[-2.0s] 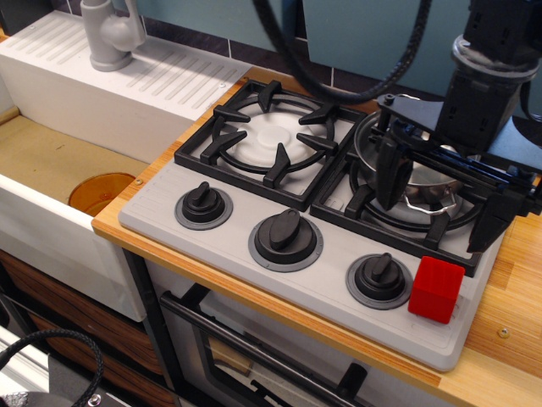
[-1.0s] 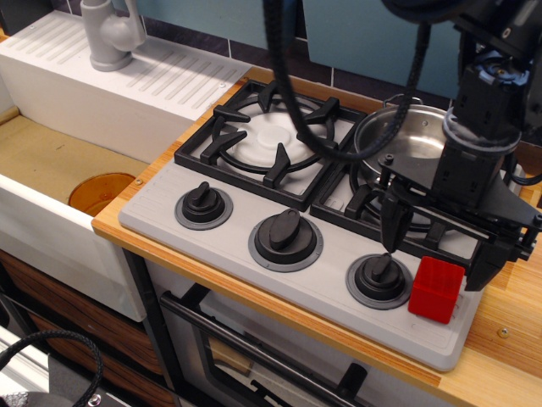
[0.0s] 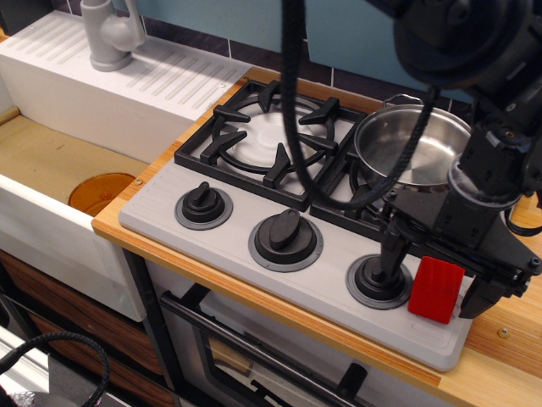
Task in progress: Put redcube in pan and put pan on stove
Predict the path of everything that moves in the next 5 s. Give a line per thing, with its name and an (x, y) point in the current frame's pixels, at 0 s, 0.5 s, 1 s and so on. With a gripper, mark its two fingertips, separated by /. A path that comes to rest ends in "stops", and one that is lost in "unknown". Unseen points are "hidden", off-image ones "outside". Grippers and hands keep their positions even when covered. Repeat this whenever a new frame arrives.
red cube: (436, 290) (433, 280) (427, 265) (440, 147) (445, 86) (442, 117) (438, 148) (412, 166) stops
black gripper: (387, 276)/(466, 317) (388, 280)/(457, 316) (389, 277)/(443, 304) (399, 158)/(455, 189) (408, 96)/(458, 124) (408, 112)/(462, 142) (408, 129)/(465, 159) (407, 120)/(476, 159) (412, 82)/(475, 128) (376, 78)/(435, 119) (348, 97)/(401, 136)

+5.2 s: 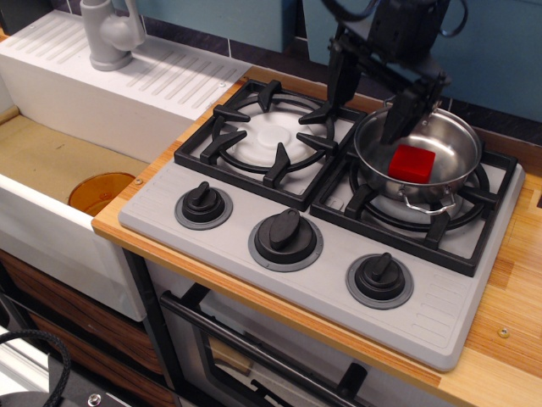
red cube: (412, 166) (412, 167) (414, 169) (420, 170) (421, 170) (405, 183) (391, 198) (372, 122) (344, 70) (303, 64) (271, 92)
silver pan: (417, 153) (417, 155) (417, 155) (417, 155) (417, 155) (406, 169) (395, 184) (372, 109) (344, 59) (306, 54) (274, 80)
black gripper: (336, 104)/(388, 142) (347, 108)/(396, 144) (347, 117)/(394, 150) (329, 132)/(375, 164) (346, 153)/(370, 166) (340, 155)/(357, 166) (332, 157)/(346, 165) (311, 84)/(324, 92) (285, 35)/(298, 42) (250, 30)/(264, 37) (226, 59)/(242, 67)

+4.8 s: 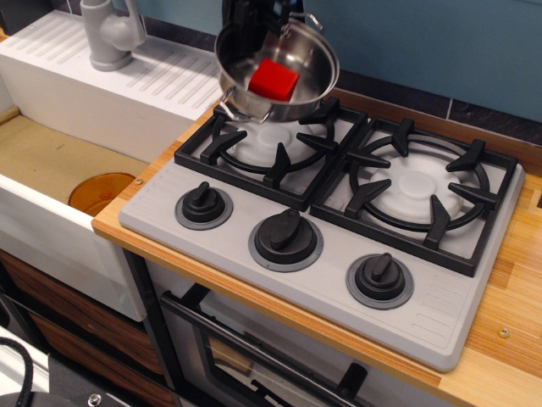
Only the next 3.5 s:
red cube: (274, 81) (267, 107) (260, 132) stops
silver pan: (277, 70) (270, 95) (263, 120) stops
black gripper: (227, 49)/(242, 56) (224, 74)/(242, 85) (220, 98)/(242, 114) (221, 68)/(250, 89) (222, 38)/(257, 64) (244, 37)/(283, 57) (250, 45)/(300, 76) (249, 68)/(304, 99)

